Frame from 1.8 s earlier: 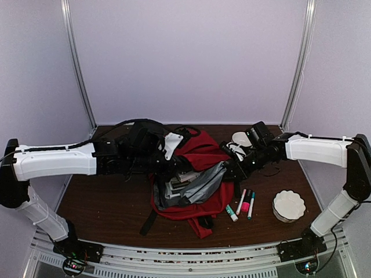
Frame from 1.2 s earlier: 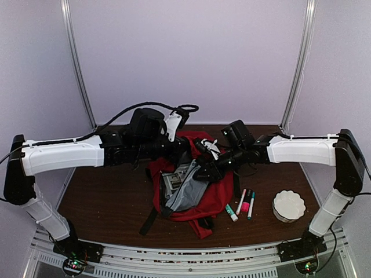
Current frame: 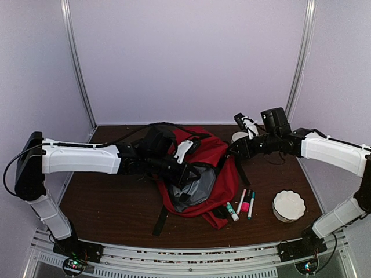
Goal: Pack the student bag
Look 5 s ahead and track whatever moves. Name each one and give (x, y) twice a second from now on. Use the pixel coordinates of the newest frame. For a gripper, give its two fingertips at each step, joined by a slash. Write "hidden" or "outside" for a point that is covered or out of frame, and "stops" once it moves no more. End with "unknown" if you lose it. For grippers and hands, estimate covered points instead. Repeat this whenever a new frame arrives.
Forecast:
red backpack: (197, 175) (197, 175) (195, 175) (192, 178) (190, 181) stops
green and white glue stick: (232, 211) (232, 211) (232, 211) (225, 215) (217, 220) stops
robot's left gripper: (199, 177)/(200, 177) (189, 180)/(201, 188) (187, 181)/(190, 183) (167, 170)/(167, 170) (157, 160)/(169, 169) (168, 183)/(175, 193) (190, 194)/(197, 210) (217, 184)/(221, 189) (217, 185)/(222, 193) (221, 190)/(223, 193) (219, 193)/(222, 199)
robot's right gripper: (227, 150)/(234, 147) (228, 167)/(237, 162) (225, 172)/(226, 172) (226, 188)/(225, 188) (232, 182)/(229, 182) (231, 162)/(229, 161) (241, 169)/(239, 159) (240, 178)/(239, 169) (244, 174)/(243, 166) stops

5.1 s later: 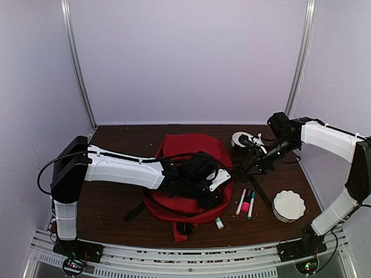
green and white glue stick: (217, 220) (217, 220) (217, 220) (217, 220) (217, 220) (217, 220) (218, 219) (224, 217) (230, 216) (234, 215) (234, 215)
robot's left gripper: (217, 194)/(220, 200) (219, 192)/(222, 196) (216, 191)/(216, 191) (205, 183)/(205, 183) (202, 182)/(202, 182) (203, 181)/(203, 181) (200, 186)/(200, 186) (188, 194)/(193, 201) (212, 175)/(218, 181) (220, 178)/(223, 181) (221, 181)/(221, 181)
robot's right gripper: (244, 174)/(243, 167) (244, 174)/(243, 167) (244, 173)/(243, 168) (241, 178)/(239, 168) (223, 187)/(218, 173) (215, 186)/(211, 175) (223, 175)/(223, 174) (230, 173)/(230, 173) stops

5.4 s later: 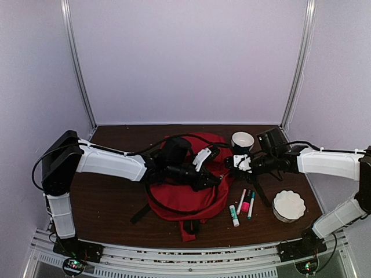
red backpack: (188, 180) (188, 180) (188, 180) (188, 180) (188, 180) (189, 180) (189, 180) (188, 179) (188, 178) (184, 178) (179, 179)
robot's left gripper: (219, 182)/(219, 183) (220, 181)/(222, 184) (219, 182)/(221, 184) (221, 186)/(223, 188) (224, 184)/(227, 185) (219, 183)/(220, 183) (209, 189)/(209, 189) (197, 190)/(197, 190) (176, 197)/(176, 197) (159, 182)/(159, 183) (161, 178)/(161, 178)
robot's right gripper: (228, 174)/(228, 173) (229, 176)/(228, 174) (228, 176)/(228, 175) (228, 175)/(228, 174) (228, 175)/(228, 174) (229, 174)/(229, 173) (228, 172)/(228, 172) (226, 171)/(226, 170) (229, 170)/(229, 169) (232, 173)/(232, 162) (196, 183)/(194, 172)

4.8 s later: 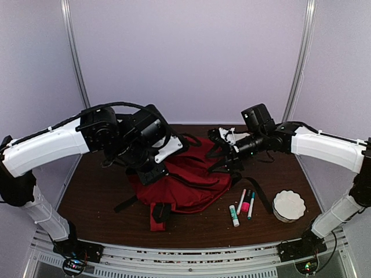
red backpack: (178, 178) (180, 179) (182, 180) (186, 183) (189, 181) (193, 180) (192, 181) (194, 183) stops
robot's left gripper: (162, 172)/(163, 173) (163, 181)/(163, 181) (163, 183)/(164, 184) (162, 199)/(162, 200) (145, 180)/(145, 180) (142, 179)/(142, 180) (144, 190)/(144, 190) (155, 194)/(155, 194) (145, 194)/(145, 194) (133, 188)/(133, 188) (141, 175)/(142, 175)
robot's right gripper: (207, 171)/(205, 158) (185, 192)/(183, 184) (179, 193)/(179, 193) (197, 202)/(196, 202) (208, 188)/(208, 188) (216, 185)/(216, 185) (215, 199)/(209, 188) (174, 209)/(171, 198) (173, 207)/(173, 207) (179, 206)/(179, 206) (186, 217)/(185, 217)

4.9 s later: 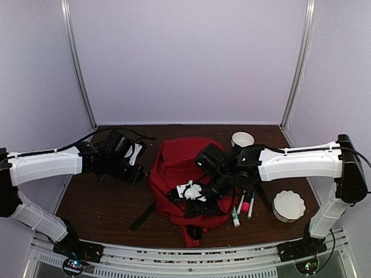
red backpack: (192, 185) (193, 185) (193, 185) (193, 185) (193, 185) (195, 186) (195, 186) (194, 185) (184, 183) (175, 184) (175, 184)
robot's left gripper: (141, 175)/(141, 175) (135, 169)/(143, 171) (123, 150)/(136, 154) (155, 140)/(166, 146) (168, 159)/(178, 167) (175, 186)/(184, 198) (176, 191)/(184, 202) (177, 197)/(185, 207) (179, 202)/(186, 212) (130, 167)/(150, 178) (125, 154)/(145, 162)
robot's right gripper: (186, 217)/(185, 217) (188, 218)/(185, 208) (207, 174)/(207, 165) (209, 155)/(213, 147) (202, 158)/(206, 149) (197, 164)/(200, 154) (198, 168)/(200, 157) (184, 148)/(184, 148) (157, 146)/(157, 146) (158, 145)/(158, 144) (155, 147)/(155, 146)

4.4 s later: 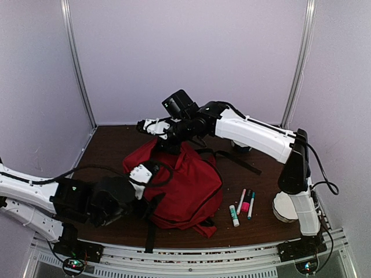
green and white glue stick: (234, 215) (234, 215) (234, 215) (234, 215) (234, 215) (234, 215) (234, 215) hidden hidden hidden (222, 211)
robot's left gripper: (147, 179)/(164, 194) (121, 155)/(140, 162) (135, 150)/(152, 160) (145, 143)/(156, 150) (161, 142)/(163, 144) (165, 146)/(166, 146) stops
robot's right gripper: (157, 145)/(157, 145) (156, 146)/(156, 146) (155, 146)/(155, 146) (159, 146)/(161, 142) (207, 163)/(208, 155) (242, 207)/(239, 199) (240, 214)/(232, 203) (238, 217)/(229, 208) (227, 221)/(219, 213) (232, 226)/(226, 218) (231, 225)/(228, 221)

